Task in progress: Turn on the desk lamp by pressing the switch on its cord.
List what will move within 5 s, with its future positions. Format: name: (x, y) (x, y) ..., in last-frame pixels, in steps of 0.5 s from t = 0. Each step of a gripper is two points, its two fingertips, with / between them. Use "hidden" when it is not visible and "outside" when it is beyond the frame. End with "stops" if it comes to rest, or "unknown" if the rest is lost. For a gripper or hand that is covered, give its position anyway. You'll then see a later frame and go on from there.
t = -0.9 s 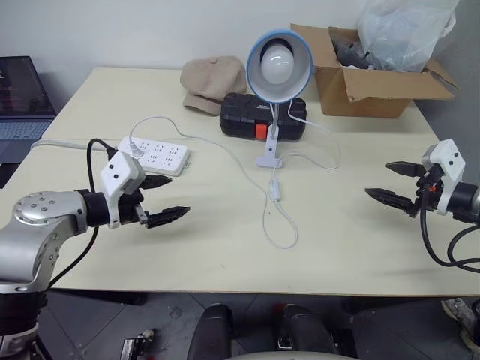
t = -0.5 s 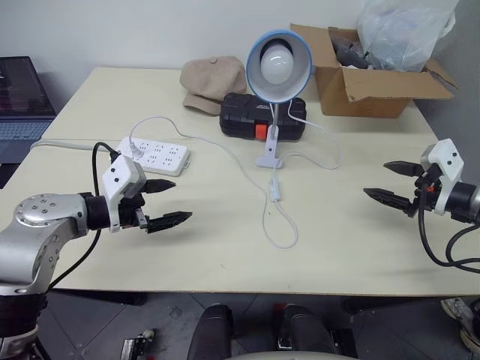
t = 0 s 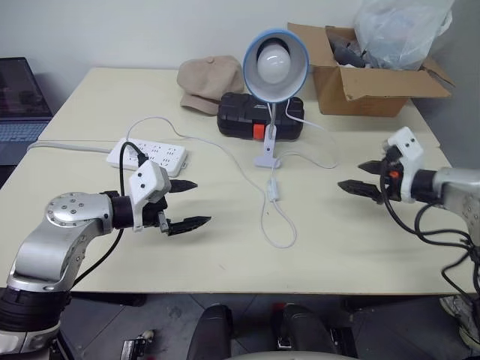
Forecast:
white inline cord switch: (274, 191) (274, 191) (274, 191) (271, 191) (269, 188) (264, 183) (260, 182) (254, 179) stops
left gripper: (198, 185)/(211, 218) (210, 191)/(221, 224) (215, 194)/(225, 229) (215, 198)/(225, 233) (225, 192)/(235, 222) (241, 182)/(253, 206) (249, 174)/(262, 194) (252, 175)/(266, 193) (253, 176)/(266, 190) (257, 182)/(267, 189) (256, 179)/(266, 188)
right gripper: (357, 166)/(337, 184) (291, 176)/(286, 178) (267, 181)/(263, 177) (265, 184)/(262, 181) (262, 179)/(259, 177) (255, 173)/(253, 170) (250, 171)/(248, 169) (244, 169)/(241, 166) stops

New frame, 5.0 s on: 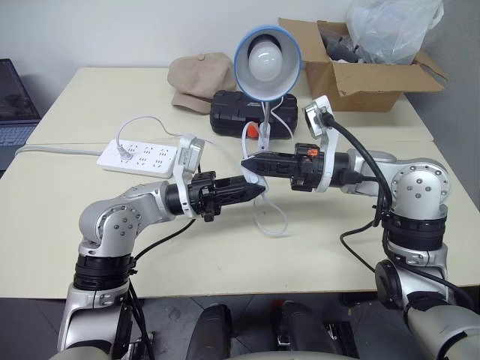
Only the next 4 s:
white inline cord switch: (254, 176) (255, 173) (256, 171) (257, 171) (257, 171) (257, 170) (267, 168) (273, 183) (269, 181)
left gripper: (256, 179)/(266, 188) (255, 175)/(265, 183) (257, 174)/(266, 179) (258, 176)/(267, 180) (257, 179)/(266, 185) (256, 182)/(265, 189) (222, 201)/(233, 222) (194, 205)/(209, 237) (188, 190)/(206, 220)
right gripper: (243, 166)/(241, 163) (244, 160)/(242, 157) (245, 159)/(243, 156) (245, 159)/(243, 156) (246, 157)/(243, 154) (246, 156)/(244, 153) (261, 156)/(258, 153) (269, 174)/(267, 171) (275, 168)/(271, 163)

